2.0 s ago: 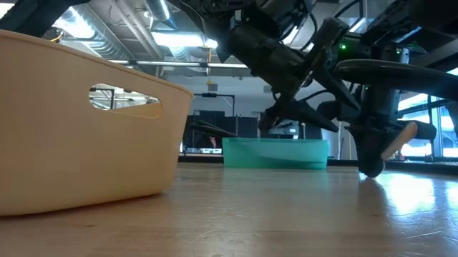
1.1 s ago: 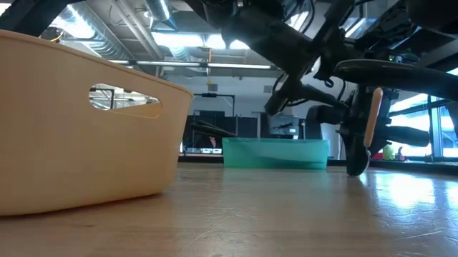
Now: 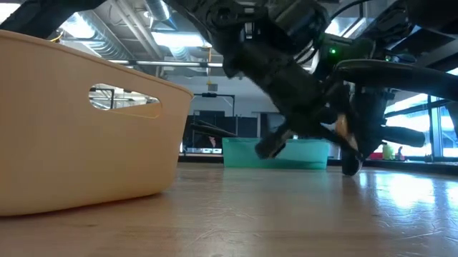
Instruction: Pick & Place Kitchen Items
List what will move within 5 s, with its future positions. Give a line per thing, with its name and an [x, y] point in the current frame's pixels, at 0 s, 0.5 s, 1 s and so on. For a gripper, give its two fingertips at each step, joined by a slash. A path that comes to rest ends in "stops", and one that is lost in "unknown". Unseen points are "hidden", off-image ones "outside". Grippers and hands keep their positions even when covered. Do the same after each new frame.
metal spoon with wooden handle: [348, 143] [319, 119] [260, 66] [203, 67] [145, 69] [87, 70] [98, 109] [99, 116] stops
beige plastic basket: [87, 127] [87, 127] [87, 127] [87, 127] [87, 127] [87, 127] [97, 126] [100, 126] stops
left gripper: [358, 155]/[362, 145] [306, 127]/[313, 121] [203, 66]/[212, 62] [145, 59]/[155, 54] [87, 51]/[98, 45] [29, 44]/[41, 37] [39, 81]/[76, 76] [43, 86]/[85, 81] [59, 77]/[97, 73] [91, 51]/[115, 54] [122, 91]/[141, 91]
right gripper: [346, 172]/[356, 169] [331, 157]/[351, 161] [316, 81]/[326, 106] [311, 73]/[321, 99] [307, 65]/[315, 91] [302, 57]/[310, 83] [299, 60]/[309, 84] [299, 61]/[309, 84] [299, 60]/[309, 84] [301, 58]/[311, 82] [332, 66]/[347, 76]

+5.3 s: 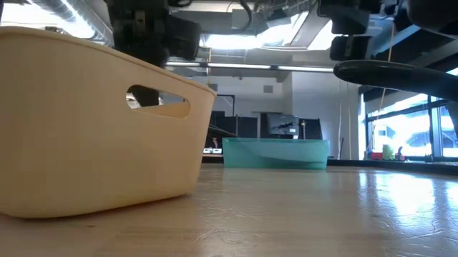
metal spoon with wooden handle: [100, 118] [89, 114] hidden hidden hidden hidden hidden hidden hidden hidden hidden
beige plastic basket: [102, 126] [83, 120] [70, 123] stops
utensil with slim black handle: [402, 77] [402, 77] [402, 77] [402, 77] [402, 77] [405, 79] [409, 81] [409, 77] [417, 77] stops
utensil with thick black handle: [435, 14] [435, 14] [435, 14] [435, 14] [435, 14] [417, 27] [401, 45] [400, 36] [396, 46] stops
left gripper: [140, 114]/[156, 113] [114, 118]/[126, 116] [77, 107]/[89, 107] [123, 107]/[163, 109] [150, 107]/[179, 109] [155, 107]/[180, 109] [157, 107]/[182, 109] [160, 107]/[183, 108] [182, 105]/[190, 105] [198, 109]/[205, 108] [205, 110]/[212, 109]
right gripper: [351, 71]/[369, 73] [354, 71]/[372, 73] [361, 73]/[379, 74] [383, 126]/[408, 120] [402, 118]/[452, 133] [430, 118]/[456, 122] [438, 114]/[457, 114] [435, 90]/[455, 89] [431, 94]/[454, 89] [435, 121]/[455, 119] [441, 131]/[457, 131]

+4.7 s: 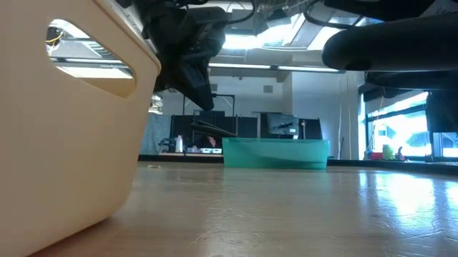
utensil with slim black handle: [417, 77] [417, 77] [419, 69] [419, 67] stops
utensil with thick black handle: [396, 46] [396, 46] [402, 26] [405, 21] [406, 17] stops
left gripper: [205, 110]/[212, 109] [205, 110]/[212, 109] [204, 111]/[211, 110] [229, 96]/[236, 94] [250, 84]/[257, 81] [254, 83]/[260, 80] [259, 76]/[265, 74] [259, 76]/[264, 73] [260, 73]/[265, 71] [263, 68]/[269, 65] outside
right gripper: [437, 131]/[455, 131] [444, 131]/[457, 131] [448, 139]/[457, 137] [434, 121]/[456, 122] [415, 99]/[447, 103] [389, 73]/[417, 76] [400, 67]/[425, 70] [390, 62]/[416, 71] [360, 51]/[390, 82] [354, 66]/[389, 111] [354, 66]/[389, 111]

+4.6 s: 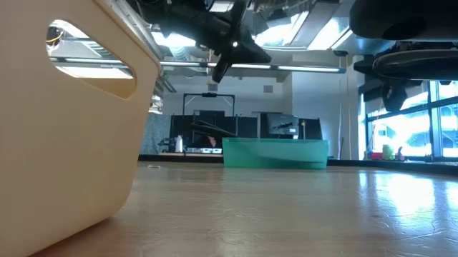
left gripper: [266, 63]/[272, 60] outside outside [155, 23]/[162, 19] [120, 51]/[126, 48] [119, 64]/[124, 61] [118, 68]/[123, 65] stops

